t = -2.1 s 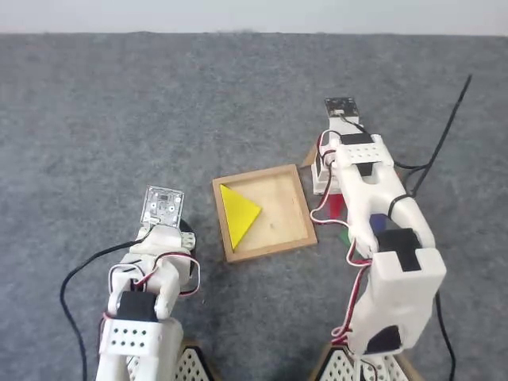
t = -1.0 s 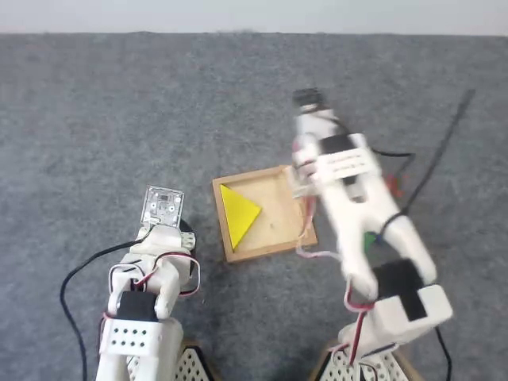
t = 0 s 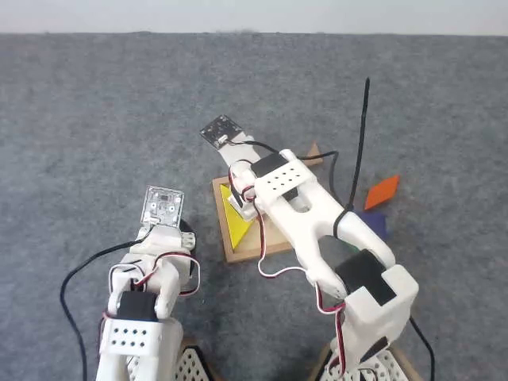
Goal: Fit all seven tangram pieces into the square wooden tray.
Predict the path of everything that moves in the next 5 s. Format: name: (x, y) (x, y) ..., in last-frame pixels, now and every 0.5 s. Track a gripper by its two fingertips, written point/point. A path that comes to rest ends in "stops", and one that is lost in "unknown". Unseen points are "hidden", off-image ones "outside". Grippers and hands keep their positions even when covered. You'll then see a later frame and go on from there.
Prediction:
green square: (357, 238) (357, 238) (357, 238) (357, 238) (357, 238) (357, 238) (357, 237) (358, 229) (351, 218) stops
purple medium triangle: (375, 222) (375, 222) hidden hidden (375, 222) (375, 222) (376, 222) (376, 221) (375, 212) stops
right gripper: (252, 200)/(270, 184) (251, 198)/(273, 179) (272, 187)/(291, 173) (275, 187)/(291, 175) (265, 193)/(281, 180) (302, 202)/(319, 193) (358, 211)/(376, 207) (363, 209)/(382, 207) (366, 193)/(386, 193) (371, 190)/(394, 183) (378, 192)/(398, 174)

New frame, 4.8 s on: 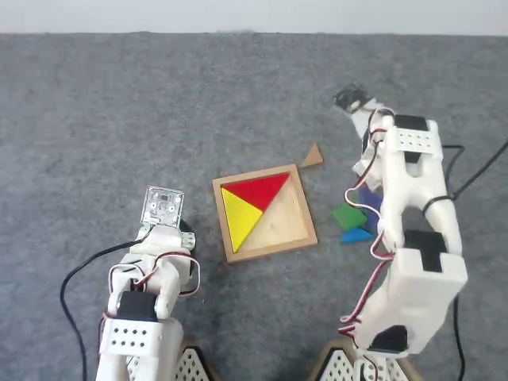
orange parallelogram: hidden hidden hidden (376, 193) (379, 195) (381, 195) (382, 195) (337, 195) (303, 196) hidden hidden
right gripper: (374, 189)/(397, 174) (384, 196)/(400, 174) (364, 185)/(384, 167) (351, 181)/(373, 163) (367, 195)/(386, 175) (372, 198)/(388, 182) (374, 197)/(387, 183) (329, 197)/(342, 183) (288, 206)/(299, 190) (271, 227)/(276, 209) (263, 238)/(265, 219)

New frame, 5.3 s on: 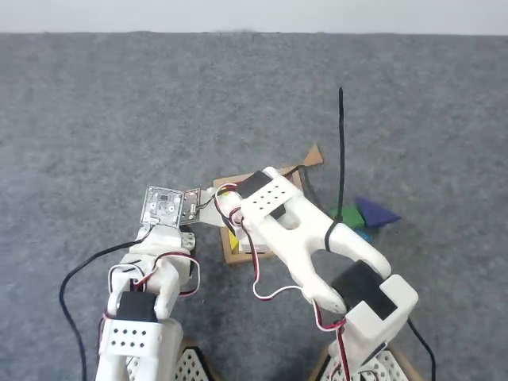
right gripper: (260, 243)/(260, 224) (264, 223)/(270, 204) (271, 226)/(278, 209) (279, 229)/(287, 214) (280, 228)/(288, 213) (281, 229)/(289, 214) (285, 223)/(294, 209) (278, 228)/(286, 214) (276, 227)/(285, 213) (304, 217)/(316, 205) (341, 210)/(356, 202)

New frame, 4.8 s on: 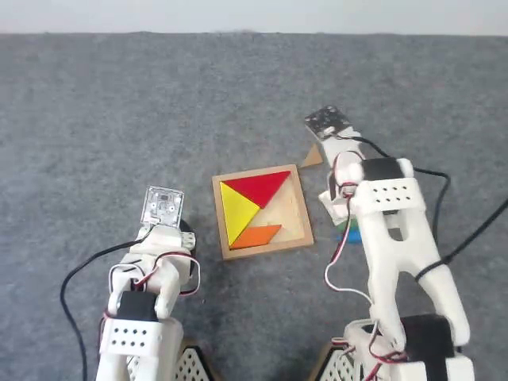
brown small triangle: (313, 157) (313, 157) hidden (313, 157) hidden (314, 157) (317, 158) (324, 159) (303, 177) (286, 192) (273, 202)
right gripper: (341, 212)/(356, 203) (336, 200)/(353, 194) (314, 165)/(334, 162) (303, 161)/(326, 158) (303, 161)/(326, 159) (307, 159)/(327, 159) (310, 157)/(325, 158) (317, 157)/(333, 158) (297, 177)/(311, 173) (280, 194)/(293, 186) (269, 206)/(279, 195)

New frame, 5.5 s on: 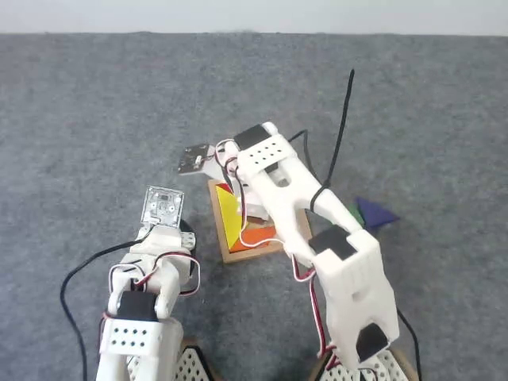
brown small triangle: (260, 213) hidden hidden (266, 217) (266, 217) (266, 217) (263, 220) (258, 223) stops
right gripper: (258, 218)/(264, 205) (261, 221)/(265, 207) (264, 224)/(266, 209) (265, 215)/(268, 198) (288, 191)/(297, 175) (286, 207)/(295, 194) (278, 219)/(287, 208) (281, 217)/(289, 206) (320, 230)/(333, 220) (334, 226)/(354, 210) (337, 218)/(361, 202)

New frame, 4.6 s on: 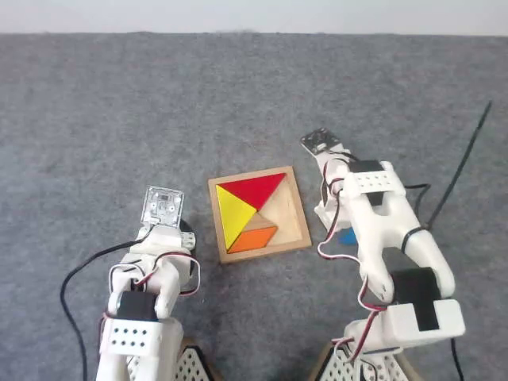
green square: hidden hidden hidden (362, 206) (349, 197) hidden hidden hidden (277, 210) stops
right gripper: (335, 224)/(357, 207) (338, 217)/(362, 201) (344, 213)/(367, 198) (349, 209)/(371, 197) (336, 200)/(358, 188) (314, 200)/(335, 186) (292, 208)/(310, 192) (270, 216)/(286, 197) (265, 217)/(284, 194) (282, 197)/(300, 177) (348, 218)/(368, 204)

